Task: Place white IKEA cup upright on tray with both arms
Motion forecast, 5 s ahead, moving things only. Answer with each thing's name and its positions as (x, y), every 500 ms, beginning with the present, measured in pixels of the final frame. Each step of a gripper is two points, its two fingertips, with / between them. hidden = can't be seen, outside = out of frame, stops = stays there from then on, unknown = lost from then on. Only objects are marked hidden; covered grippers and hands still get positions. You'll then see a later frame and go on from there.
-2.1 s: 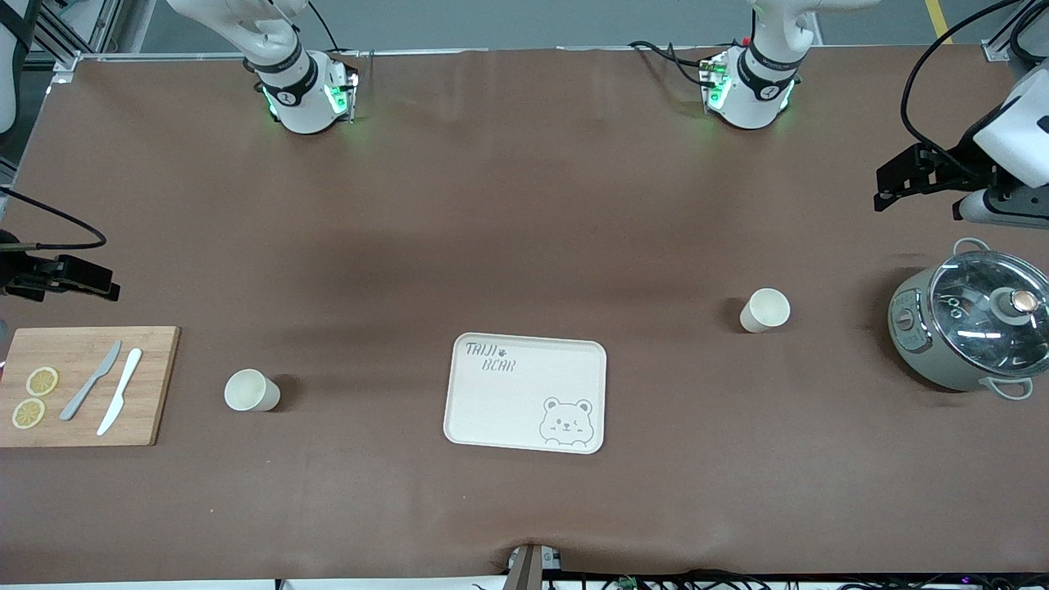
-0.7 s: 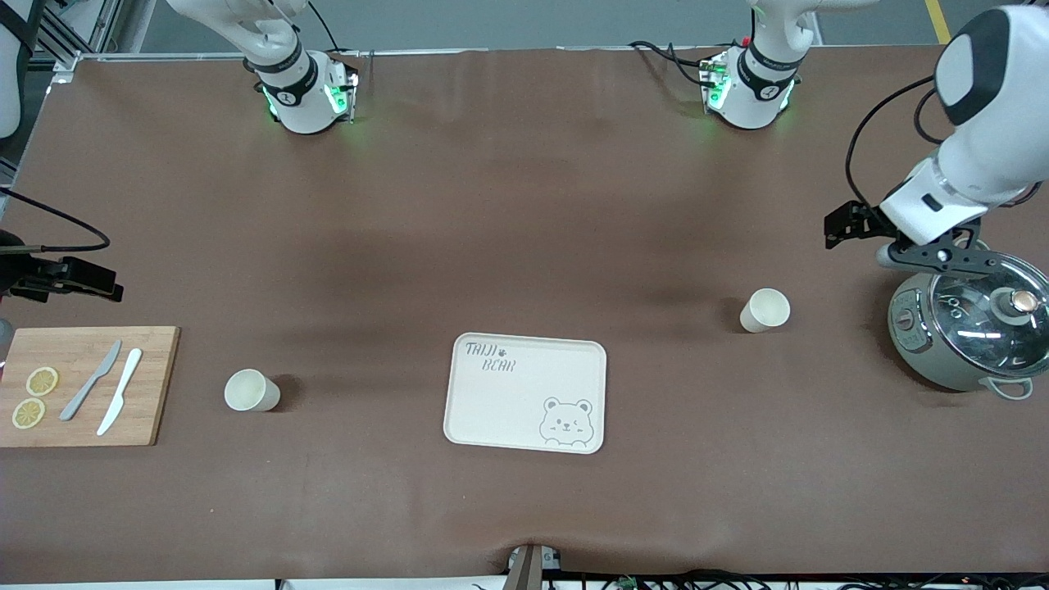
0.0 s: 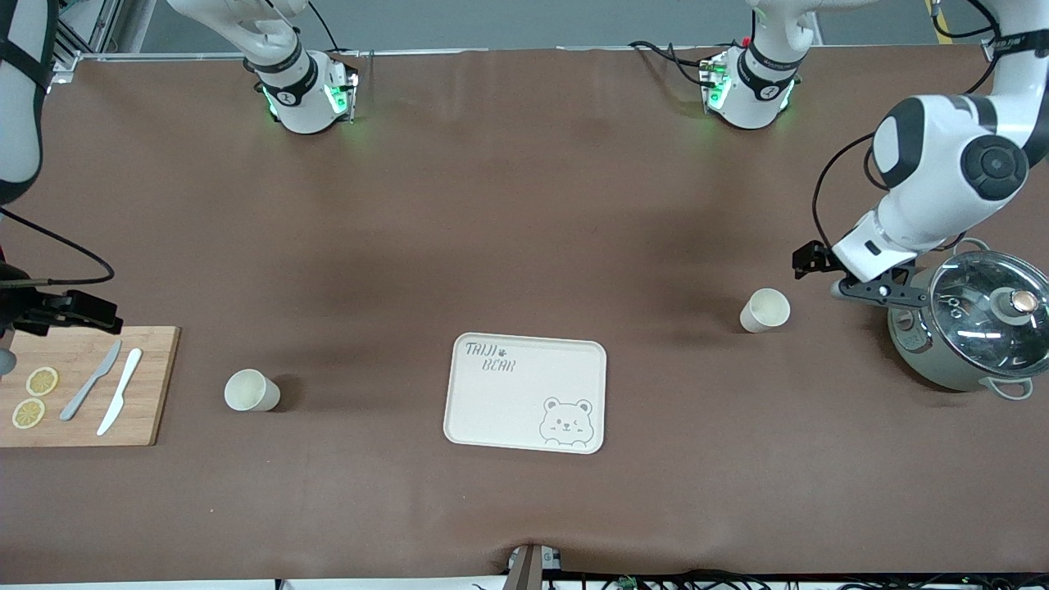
white cup: (764, 310) (764, 310) (764, 310) (764, 310) (767, 311) (765, 318) (728, 331) (661, 338) (602, 350) (574, 363) (575, 366)
robot's left gripper: (799, 274)/(850, 282) (784, 298)/(832, 306) (771, 309)/(816, 315) (767, 310)/(807, 316) (781, 316)/(789, 317) (785, 322)/(787, 323) (748, 336)/(751, 336) (676, 338)/(678, 338) (610, 352)/(612, 351) (588, 363)/(590, 363) (588, 368)/(590, 367)
robot's right gripper: (52, 329)/(118, 328) (114, 371)/(170, 366) (157, 386)/(207, 382) (171, 397)/(220, 390) (180, 405)/(228, 397) (194, 405)/(240, 396) (206, 402)/(250, 393) (210, 402)/(251, 394) (224, 401)/(245, 397) (235, 400)/(237, 400) (235, 400)/(237, 400)

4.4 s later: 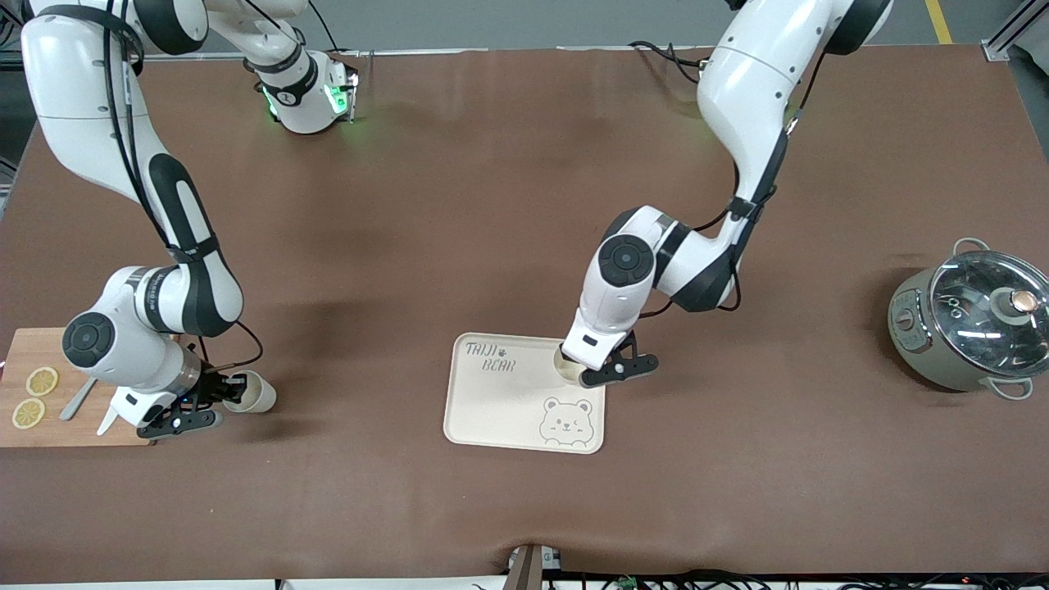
white cup: (247, 392) (259, 392) (271, 392) (308, 391) (360, 387) (411, 377) (452, 372) (479, 374) (496, 377) stops
robot's left gripper: (589, 361)/(591, 361) (588, 368)/(590, 367) (583, 369)/(595, 366) (572, 370)/(608, 362) (586, 367)/(631, 354) (651, 389)/(699, 374) (770, 383)/(823, 370) (853, 352)/(915, 341) (918, 282)/(991, 280) (936, 235)/(1011, 230) (915, 234)/(987, 229)
robot's right gripper: (233, 400)/(237, 399) (235, 400)/(237, 400) (251, 397)/(253, 397) (279, 396)/(280, 396) (351, 386)/(353, 386) (406, 371)/(408, 372) (439, 370)/(441, 371) (471, 372)/(473, 373) (484, 375)/(486, 376) (477, 375)/(490, 380) (458, 373)/(499, 388)

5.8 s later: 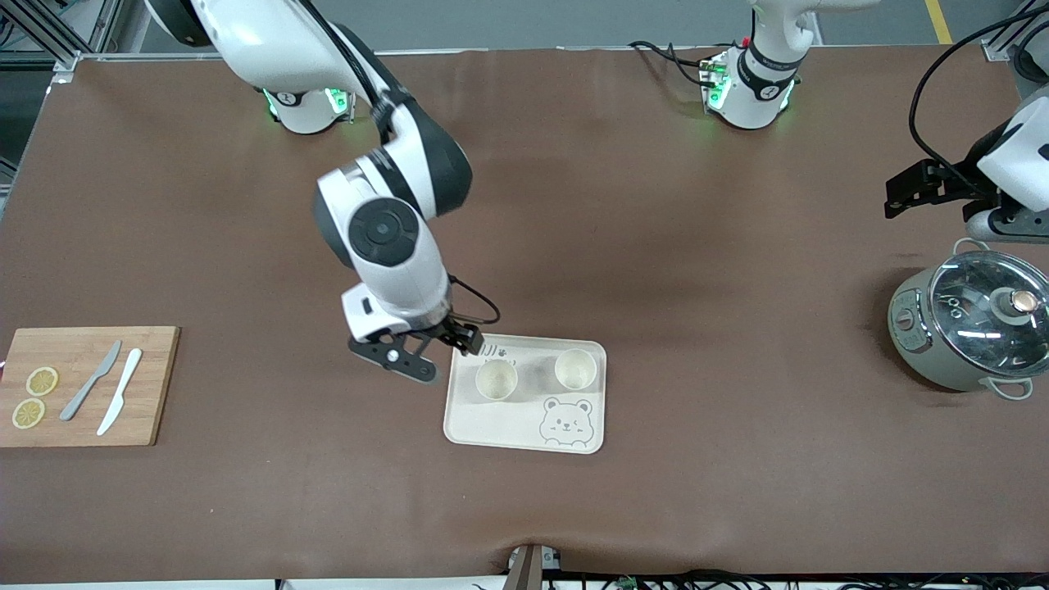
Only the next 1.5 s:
robot's right gripper: (416, 331)/(465, 350) (310, 272)/(368, 290) (150, 261)/(215, 270) (88, 281)/(153, 286)

